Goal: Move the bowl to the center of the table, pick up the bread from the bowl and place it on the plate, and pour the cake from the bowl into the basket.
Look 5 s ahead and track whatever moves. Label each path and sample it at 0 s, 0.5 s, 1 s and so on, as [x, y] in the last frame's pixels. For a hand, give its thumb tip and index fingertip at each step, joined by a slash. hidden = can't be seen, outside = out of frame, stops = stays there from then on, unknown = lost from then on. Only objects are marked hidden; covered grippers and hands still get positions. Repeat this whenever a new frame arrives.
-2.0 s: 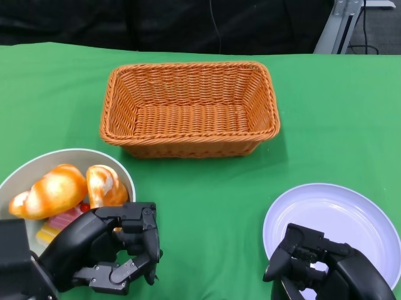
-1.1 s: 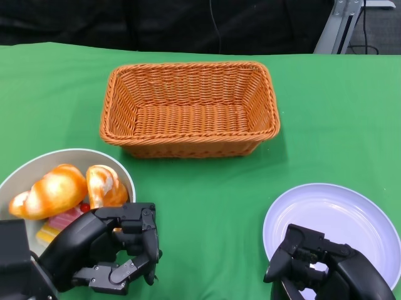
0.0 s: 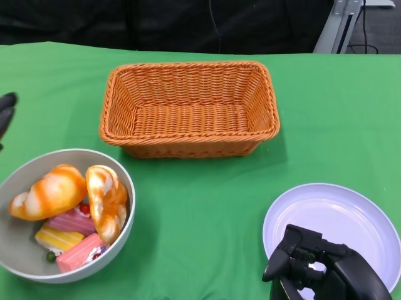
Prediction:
pale gray-green bowl: [62, 216] [62, 216] [62, 216] [82, 216] [119, 219] [151, 223] [175, 223] [185, 223] [182, 223] stops
plump ring-shaped bread: [50, 193] [50, 193] [50, 193] [68, 196] [101, 203] [129, 209] [151, 209] [160, 210] stops
flatter ring-shaped bread: [107, 203] [107, 203] [107, 203] [125, 200] [156, 198] [182, 197] [204, 197] [213, 197] stops
purple cake slice: [72, 221] [72, 221] [72, 221] [93, 221] [127, 223] [155, 227] [174, 226] [182, 227] stops
yellow cake slice: [58, 241] [58, 241] [58, 241] [79, 243] [116, 248] [147, 253] [168, 253] [177, 253] stops
pink cake slice: [81, 254] [81, 254] [81, 254] [107, 253] [148, 253] [183, 254] [205, 254] [214, 253] stops
left robot hand: [1, 148]/[15, 97] outside [8, 151]/[0, 145] [44, 152]/[28, 146] [76, 164]/[64, 160] [102, 173]/[93, 172] [122, 173]/[113, 171] [126, 174]/[116, 164] [111, 166]/[94, 139] [93, 155]/[87, 128] [87, 153]/[98, 143]
right robot hand: [279, 277]/[264, 279] [278, 274]/[262, 274] [276, 272]/[261, 273] [276, 271]/[260, 272] [275, 272]/[259, 272] [275, 272]/[259, 272] [274, 272]/[258, 273] [274, 272]/[257, 273] [276, 273]/[261, 274] [273, 270]/[256, 261] [236, 263]/[211, 229]

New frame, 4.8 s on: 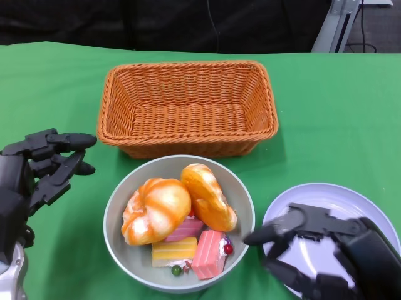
plump ring-shaped bread: [158, 211] [158, 211] [158, 211] [158, 211] [156, 212] [154, 212] [154, 208] [174, 173] [241, 175] [321, 207] [343, 212]
flatter ring-shaped bread: [210, 197] [210, 197] [210, 197] [210, 197] [209, 198] [204, 199] [198, 200] [195, 201] stops
left robot hand: [83, 152]/[96, 140] [92, 155]/[102, 147] [96, 153]/[103, 146] [93, 156]/[100, 149] [91, 158]/[97, 152] [89, 156]/[96, 149] [90, 156]/[98, 149] [91, 157]/[99, 150] [92, 158]/[100, 151] [87, 159]/[95, 152] [85, 158]/[93, 151]
right robot hand: [265, 264]/[245, 241] [192, 262]/[159, 212] [163, 255]/[123, 197] [177, 248]/[136, 196] [175, 248]/[137, 198] [163, 241]/[133, 202] [160, 232]/[137, 197] [179, 201]/[161, 159] [245, 208]/[232, 166] [320, 233]/[312, 197] [338, 237]/[333, 201]

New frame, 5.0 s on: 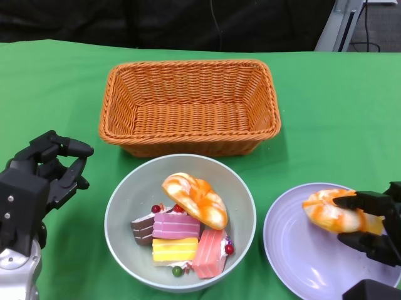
plump ring-shaped bread: [343, 212] [335, 211] [323, 220] [312, 236] stops
flatter ring-shaped bread: [195, 201] [195, 201] [195, 201] [195, 201] [195, 201] [195, 201] [195, 201] [195, 200] [193, 198] [188, 191] [185, 173]
lavender plate: [333, 244] [329, 234] [321, 236] [313, 249] stops
right robot hand: [338, 237]/[333, 201] [334, 247]/[324, 205] [329, 261]/[312, 207] [321, 269]/[304, 200] [291, 262]/[280, 187] [232, 254]/[221, 183] [174, 246]/[162, 179] [191, 235]/[184, 174] [194, 242]/[182, 181] [192, 221]/[180, 183] [193, 195]/[180, 169]

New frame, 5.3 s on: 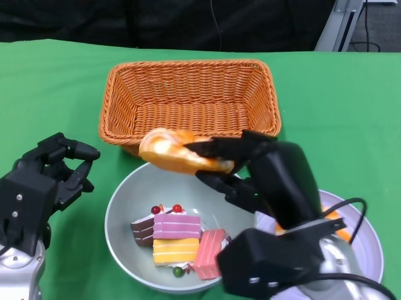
flatter ring-shaped bread: [185, 152] [256, 171] [308, 198] [351, 224] [354, 250] [347, 270] [335, 278] [323, 276] [315, 275] [308, 275] [305, 276]
left robot hand: [90, 161]/[99, 155] [89, 159]/[98, 153] [86, 160]/[95, 153] [83, 160]/[92, 153] [83, 159]/[92, 152] [84, 158]/[92, 151] [85, 157]/[94, 150] [86, 157]/[95, 150] [86, 158]/[95, 152] stops
right robot hand: [196, 174]/[184, 146] [269, 193]/[266, 164] [321, 216]/[322, 187] [362, 240]/[367, 210] [366, 263]/[369, 232] [361, 280]/[362, 249] [348, 286]/[349, 254] [335, 283]/[337, 251] [328, 281]/[329, 248] [320, 280]/[322, 245] [316, 282]/[316, 242]

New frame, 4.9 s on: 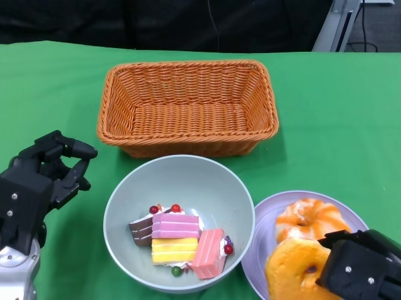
flatter ring-shaped bread: [305, 276] [303, 276] [297, 276] [291, 270] [288, 257] [284, 255] stops
left robot hand: [88, 159]/[96, 153] [88, 162]/[97, 156] [89, 163]/[98, 156] [89, 164]/[98, 158] [88, 164]/[97, 158] [88, 165]/[97, 159] [84, 163]/[93, 157] [80, 211]/[108, 169] [85, 255]/[124, 206] [98, 287]/[137, 259] [112, 287]/[151, 262]
right robot hand: [316, 282]/[317, 242] [312, 280]/[313, 239] [307, 275]/[303, 238] [303, 273]/[297, 231] [307, 276]/[305, 202] [292, 230]/[296, 162] [297, 233]/[311, 180] [311, 234]/[331, 181] [315, 231]/[338, 177] [312, 228]/[335, 174] [307, 231]/[329, 178]

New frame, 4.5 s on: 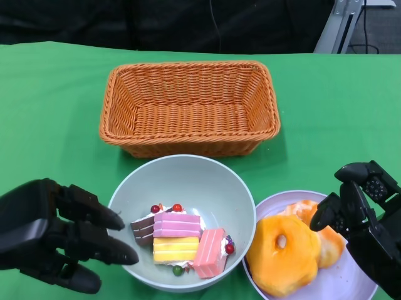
pale gray-green bowl: [180, 224] [180, 224] [180, 224] [178, 215] [176, 207] [164, 186] [161, 152] [197, 98] [223, 56] [234, 41] [209, 55]
purple cake slice: [176, 224] [176, 224] [176, 224] [177, 216] [177, 208] [168, 190] [161, 161] hidden hidden hidden hidden
yellow cake slice: [175, 253] [175, 253] [175, 253] [177, 244] [178, 235] [172, 216] hidden hidden hidden hidden hidden
pink cake slice: [211, 254] [211, 254] [211, 254] [212, 241] [212, 229] [207, 204] hidden hidden hidden hidden hidden
chocolate cake slice: [150, 226] [150, 226] [150, 226] [152, 220] [153, 214] [143, 200] hidden hidden hidden hidden hidden
left robot hand: [98, 287]/[137, 259] [112, 287]/[151, 262] [125, 287]/[165, 266] [135, 280]/[166, 261] [145, 273]/[166, 257] [139, 260]/[154, 229] [134, 229]/[138, 178] [173, 164]/[166, 98] [218, 104]/[198, 36] [238, 56]/[203, 12] [206, 29]/[172, 29]
right robot hand: [312, 228]/[335, 174] [307, 231]/[329, 178] [301, 234]/[323, 181] [300, 235]/[319, 184] [299, 235]/[315, 186] [297, 237]/[313, 189] [295, 240]/[310, 193] [278, 256]/[286, 212] [273, 269]/[274, 231] [270, 279]/[269, 241] [269, 284]/[268, 246]

